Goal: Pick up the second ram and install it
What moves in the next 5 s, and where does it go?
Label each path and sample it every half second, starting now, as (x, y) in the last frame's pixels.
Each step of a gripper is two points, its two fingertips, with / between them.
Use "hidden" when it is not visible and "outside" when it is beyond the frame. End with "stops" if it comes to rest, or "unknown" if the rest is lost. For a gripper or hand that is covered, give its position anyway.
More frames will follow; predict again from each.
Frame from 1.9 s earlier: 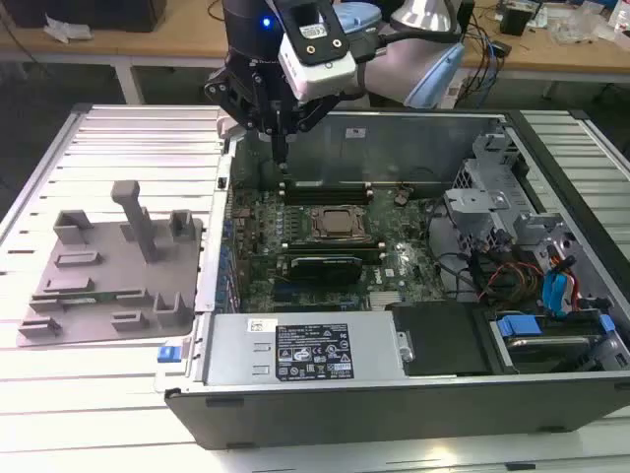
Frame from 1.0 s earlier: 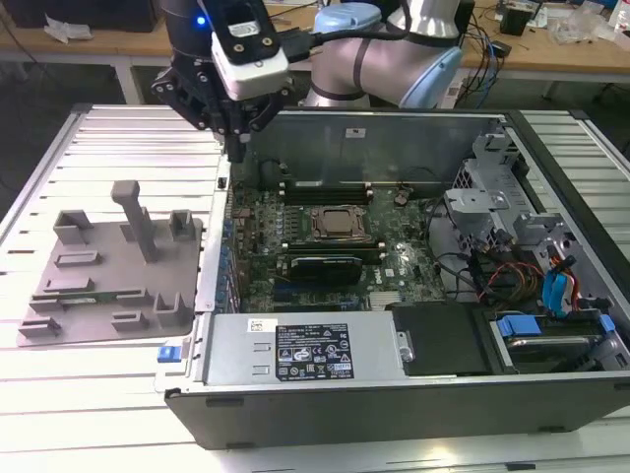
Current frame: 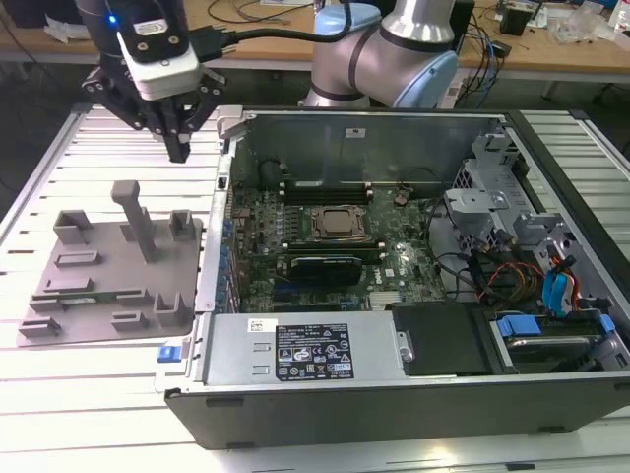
gripper: (179, 159)/(179, 159) (163, 159)/(163, 159) (146, 159)/(146, 159) (125, 159)/(125, 159) (102, 159)/(102, 159) (90, 160)/(90, 160) (79, 160)/(79, 160) (69, 160)/(69, 160) (55, 162)/(55, 162) (45, 172)/(45, 172) (45, 172)/(45, 172)

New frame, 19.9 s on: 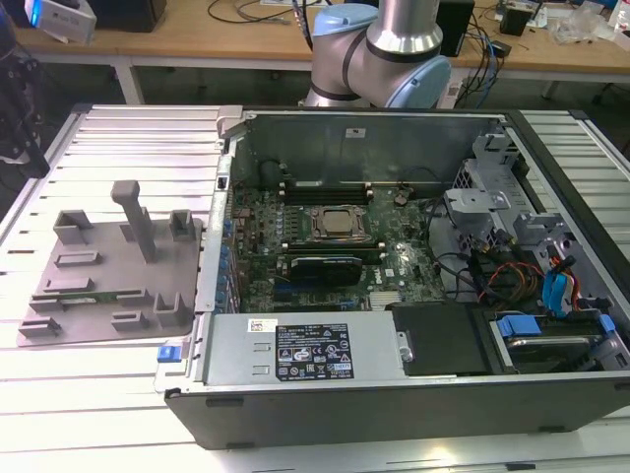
gripper: (30, 174)/(30, 174) (30, 174)/(30, 174) (33, 169)/(26, 181) (36, 180)/(30, 192) (39, 186)/(33, 198) (42, 190)/(35, 202) (44, 195)/(38, 207) (46, 199)/(40, 211) (48, 202)/(42, 214) (49, 205)/(43, 217) (51, 208)/(45, 220)

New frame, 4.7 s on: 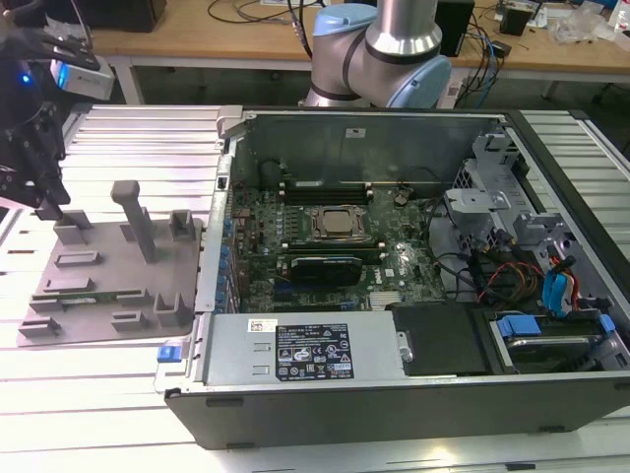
gripper: (50, 206)/(44, 219) (51, 209)/(46, 221) (54, 214)/(48, 226) (55, 217)/(50, 229) (57, 221)/(51, 233) (58, 224)/(53, 236) (61, 229)/(55, 241) (63, 234)/(58, 246) (65, 237)/(60, 249) (66, 240)/(61, 252) (68, 242)/(63, 254)

